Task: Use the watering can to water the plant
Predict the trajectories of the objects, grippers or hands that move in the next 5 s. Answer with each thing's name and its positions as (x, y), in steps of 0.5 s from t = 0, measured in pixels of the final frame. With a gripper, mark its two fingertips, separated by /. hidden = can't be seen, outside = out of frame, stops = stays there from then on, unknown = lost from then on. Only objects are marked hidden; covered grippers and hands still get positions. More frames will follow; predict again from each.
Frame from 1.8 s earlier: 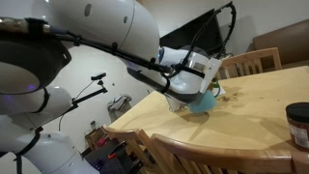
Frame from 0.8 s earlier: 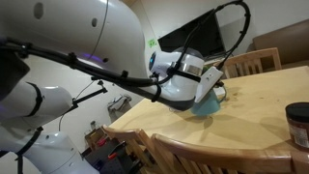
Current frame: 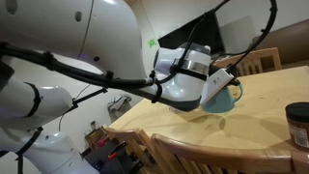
teal watering can: (217, 97) (218, 88) (218, 79) (221, 73) (223, 67) (222, 66) (227, 61) (228, 51) (224, 41) (219, 37) (215, 34)
gripper: (237, 82)/(236, 83) (243, 79)/(242, 79) (233, 71)/(232, 72) (234, 64)/(233, 65) (231, 54)/(230, 55) (224, 50)/(224, 51) (229, 47)/(229, 48) (223, 32)/(224, 34) (212, 17)/(213, 19) (205, 14)/(206, 15) (201, 13)/(202, 15)

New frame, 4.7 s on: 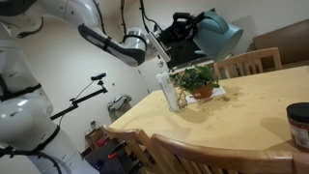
teal watering can: (217, 37) (214, 32) (211, 30) (208, 33) (205, 32) (202, 28) (198, 24) (202, 26) (213, 36) (219, 45) (219, 50)
gripper: (204, 15)/(205, 17) (194, 9)/(195, 10) (192, 8)/(193, 9) (190, 13)/(191, 14) (187, 12)/(188, 14) (184, 9)/(185, 11) (178, 6)/(179, 7) (182, 7)/(184, 8) (199, 14)/(200, 15) (209, 27)/(210, 29) (209, 28)/(210, 29)

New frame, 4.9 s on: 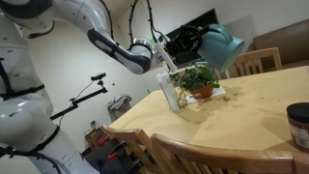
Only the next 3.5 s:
teal watering can: (219, 48) (224, 66) (228, 85) (231, 90) (233, 95) (238, 97) stops
gripper: (209, 28)/(210, 29) (219, 48)/(220, 50) (236, 69)/(236, 70) (240, 74)/(239, 75) (243, 81)/(242, 82) (248, 84)/(247, 85) (252, 86)/(247, 92) (252, 81)/(242, 95)

